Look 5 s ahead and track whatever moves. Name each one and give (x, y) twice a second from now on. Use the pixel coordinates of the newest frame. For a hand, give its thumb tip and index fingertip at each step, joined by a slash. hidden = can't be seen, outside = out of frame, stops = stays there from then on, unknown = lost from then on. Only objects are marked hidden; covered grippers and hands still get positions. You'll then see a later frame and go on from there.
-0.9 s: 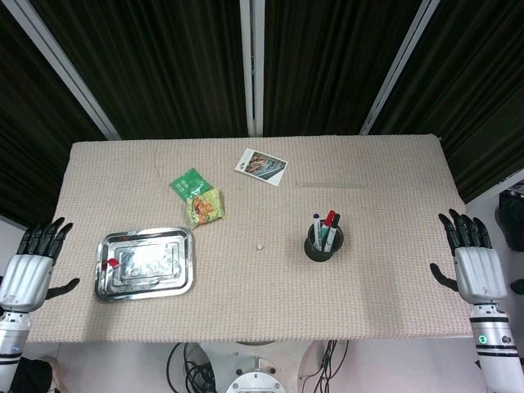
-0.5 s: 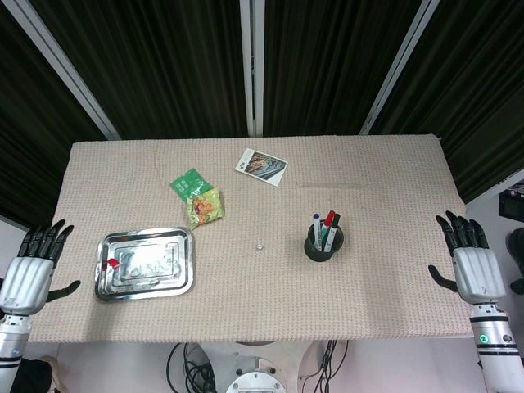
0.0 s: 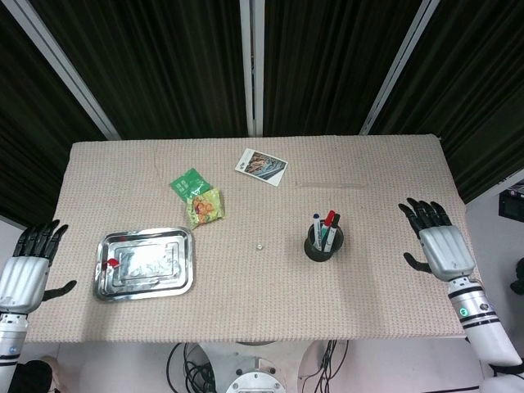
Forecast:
blue-capped white marker: (318, 233) (318, 233) (318, 233) (318, 233) (318, 233) (318, 233) (318, 233) (318, 233) (318, 232) (320, 226) (336, 209)
right robot hand: (404, 254)/(400, 205) (346, 236)/(333, 196) (314, 228)/(300, 203) (317, 228)/(307, 210) (314, 228)/(306, 215) (315, 229)/(309, 218) (319, 231)/(312, 223) (319, 230)/(315, 225) (318, 229)/(317, 225) (320, 222)/(320, 218) (338, 206)/(339, 201)

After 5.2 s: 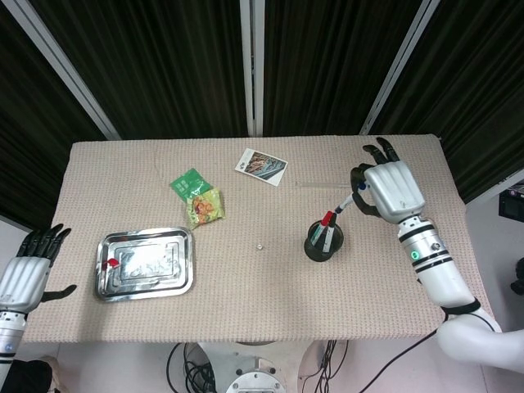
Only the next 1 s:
blue-capped white marker: (350, 197) (395, 205) (376, 218)
right robot hand: (355, 194)/(356, 188) (397, 201)/(398, 195) (372, 213)/(372, 208)

